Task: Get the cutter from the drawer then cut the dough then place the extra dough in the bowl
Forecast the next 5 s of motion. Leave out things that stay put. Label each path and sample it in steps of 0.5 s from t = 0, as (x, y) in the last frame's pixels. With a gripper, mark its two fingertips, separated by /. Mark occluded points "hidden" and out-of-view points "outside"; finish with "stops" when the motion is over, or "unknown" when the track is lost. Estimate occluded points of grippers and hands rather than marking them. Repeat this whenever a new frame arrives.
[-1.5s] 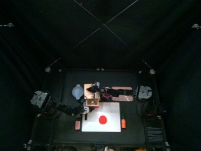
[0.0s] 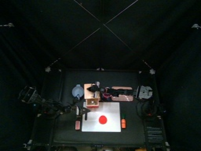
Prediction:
small metal dough cutter: (93, 102) (93, 102) (93, 102) (93, 102) (93, 102) (93, 102) (93, 102) (92, 101) (97, 100) (108, 108) (112, 111)
left gripper: (90, 110)/(90, 111) (87, 103)/(87, 105) (86, 99)/(86, 101) (86, 99)/(86, 101) (86, 99)/(86, 101) (86, 99)/(86, 102) (86, 99)/(86, 102) (85, 98)/(85, 101) (84, 96)/(85, 98) (84, 91)/(85, 94) (89, 88)/(90, 91)
right gripper: (87, 90)/(87, 89) (90, 98)/(90, 96) (92, 102)/(92, 100) (92, 103)/(92, 100) (92, 103)/(92, 100) (92, 103)/(92, 101) (92, 103)/(92, 101) (91, 102)/(91, 101) (96, 101)/(96, 99) (108, 107)/(108, 106) (111, 110)/(111, 109)

